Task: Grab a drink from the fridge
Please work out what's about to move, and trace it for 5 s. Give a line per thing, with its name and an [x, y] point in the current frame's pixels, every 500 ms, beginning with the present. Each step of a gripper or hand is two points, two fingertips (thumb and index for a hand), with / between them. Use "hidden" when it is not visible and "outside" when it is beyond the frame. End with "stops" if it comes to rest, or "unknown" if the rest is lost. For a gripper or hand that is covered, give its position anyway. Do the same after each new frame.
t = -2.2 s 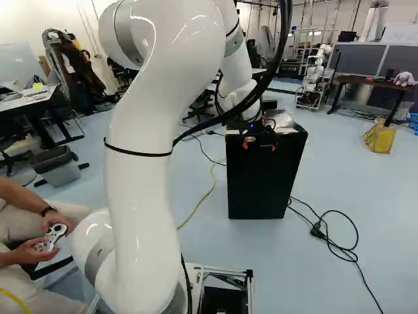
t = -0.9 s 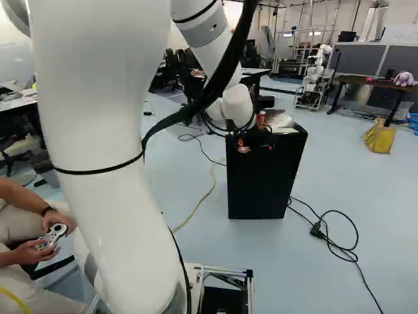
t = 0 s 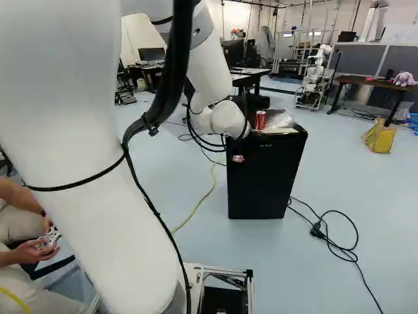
robot gripper: [237, 133]/[266, 141] [239, 129]/[266, 137] [244, 126]/[270, 132] [247, 124]/[271, 130] [248, 123]/[271, 128] [248, 123]/[271, 128] [248, 123]/[271, 126] [249, 122]/[272, 125] stops

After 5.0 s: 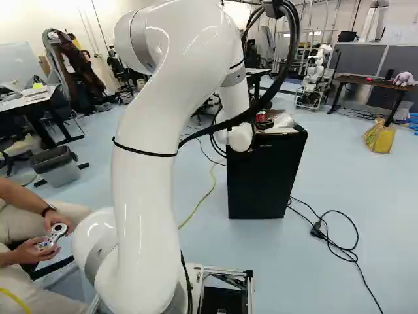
silver game controller: [52, 237] [52, 237] [52, 237] [52, 237] [52, 237] [53, 237] [53, 237] [52, 237] [53, 240] [53, 246] [54, 253]
robot gripper: [251, 120]/[273, 122] [252, 119]/[274, 121] [252, 118]/[275, 120] [253, 118]/[275, 120] [254, 117]/[276, 119] [255, 117]/[275, 119] [256, 117]/[271, 119] [256, 116]/[267, 117] [256, 113]/[266, 114] [255, 109]/[265, 111] [254, 106]/[265, 107]
hand on the left: [43, 239]/[57, 245] [45, 239]/[57, 245] [45, 239]/[57, 245] [44, 241]/[57, 246] [42, 243]/[57, 246] [41, 245]/[57, 246] [42, 245]/[57, 246] [43, 244]/[57, 247] [45, 245]/[57, 248] [49, 248]/[57, 251] [52, 251]/[57, 254]
hand on the right: [49, 230]/[66, 234] [49, 230]/[66, 234] [49, 230]/[66, 234] [49, 231]/[66, 234] [49, 231]/[66, 234] [50, 230]/[67, 234] [51, 228]/[67, 234] [52, 228]/[67, 234] [53, 230]/[67, 235] [55, 235]/[67, 237] [57, 239]/[67, 239]

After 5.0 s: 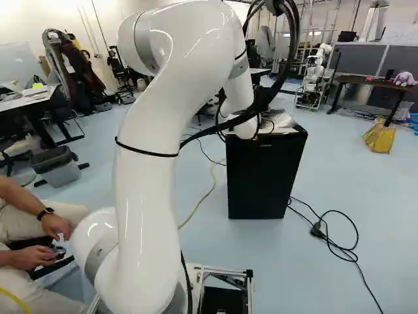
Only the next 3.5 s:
red soda can: hidden hidden [242, 108] [226, 115] [210, 126] [199, 138] [194, 144] [191, 148]
silver game controller: [54, 253] [48, 251] [38, 257] [27, 264] [25, 258] hidden hidden hidden
robot gripper: [254, 106]/[265, 107] [248, 106]/[258, 107] [238, 108]/[248, 110] [221, 116]/[232, 117] [205, 127]/[217, 128] [194, 137]/[206, 139] [188, 143]/[202, 145] [185, 148]/[199, 150]
hand on the left: [52, 251]/[57, 254] [51, 247]/[52, 252] [41, 253]/[41, 259] [29, 261]/[30, 268] [25, 258]/[25, 265] [12, 265]/[11, 272] outside outside
hand on the right: [57, 239]/[67, 239] [47, 238]/[55, 237] [34, 241]/[41, 239] [24, 246]/[32, 244] [25, 245]/[32, 242] outside outside outside

